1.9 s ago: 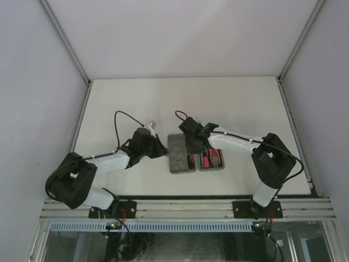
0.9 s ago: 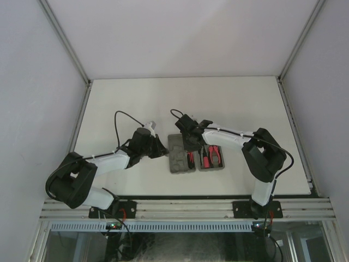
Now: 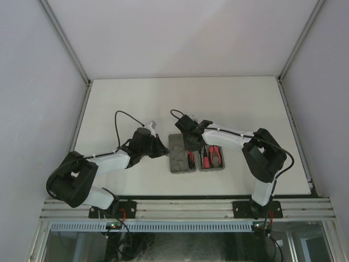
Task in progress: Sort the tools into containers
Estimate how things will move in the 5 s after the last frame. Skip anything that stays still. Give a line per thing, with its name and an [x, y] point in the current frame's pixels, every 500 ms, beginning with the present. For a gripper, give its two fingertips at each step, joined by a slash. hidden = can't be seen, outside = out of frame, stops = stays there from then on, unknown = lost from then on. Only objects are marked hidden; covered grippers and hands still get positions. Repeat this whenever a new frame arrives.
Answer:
robot's left gripper: [168, 152]/[168, 152] [168, 152]/[168, 152] [168, 152]/[168, 152] [168, 152]/[168, 152] [168, 152]/[168, 152] [168, 152]/[168, 152] [166, 154]/[168, 153] [152, 152]/[158, 151] [135, 156]/[142, 154] [129, 147]/[140, 143] [130, 133]/[143, 129]
robot's right gripper: [190, 150]/[191, 150] [190, 151]/[190, 151] [189, 152]/[189, 152] [189, 152]/[189, 152] [189, 153]/[189, 153] [186, 152]/[187, 151] [186, 157]/[191, 155] [199, 157]/[206, 156] [204, 159]/[211, 158] [207, 162]/[214, 161] [206, 165]/[213, 164]

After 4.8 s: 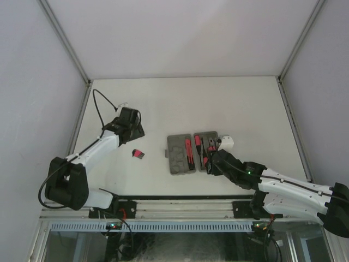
black tape roll: hidden [140, 133] [140, 133] [141, 133] [141, 133] [141, 133] [141, 133] [144, 134] [156, 139] hidden [177, 160]
robot's left gripper: [128, 137]/[140, 133] [133, 136]/[145, 132] [133, 136]/[143, 133] [134, 135]/[144, 132] [135, 133]/[145, 131] [137, 133]/[146, 130] [137, 133]/[145, 131] [138, 133]/[144, 131] [149, 136]/[156, 136] [168, 148]/[175, 150] [175, 157]/[182, 159]

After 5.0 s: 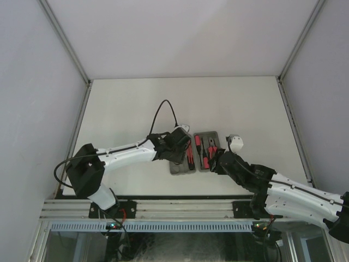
black tape roll: [177, 160] [177, 164] [175, 168] stops
robot's left gripper: [175, 157]/[182, 159] [175, 161]/[182, 164] [173, 164]/[180, 167] [173, 165]/[181, 168] [172, 163]/[181, 167] [172, 162]/[178, 164] [170, 165]/[173, 166] stops
robot's right gripper: [209, 161]/[216, 162] [209, 162]/[216, 162] [209, 163]/[215, 163] [208, 163]/[214, 163] [207, 163]/[214, 163] [204, 164]/[208, 164] [191, 167]/[193, 167] [184, 165]/[185, 165] [182, 166]/[183, 166] [181, 166]/[182, 166] [178, 164]/[179, 165]

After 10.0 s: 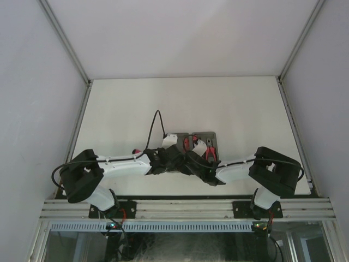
robot's left gripper: [168, 166]/[168, 166] [173, 167]/[173, 167] [167, 169]/[172, 170] [156, 162]/[161, 162] [152, 162]/[155, 161] [150, 164]/[154, 164] [149, 164]/[153, 163] [150, 163]/[153, 162] stops
robot's right gripper: [176, 166]/[177, 166] [178, 169]/[180, 169] [179, 171]/[182, 171] [179, 170]/[183, 170] [168, 166]/[175, 164] [171, 172]/[179, 169] [171, 171]/[181, 167] [168, 171]/[177, 167] [170, 173]/[177, 169] stops

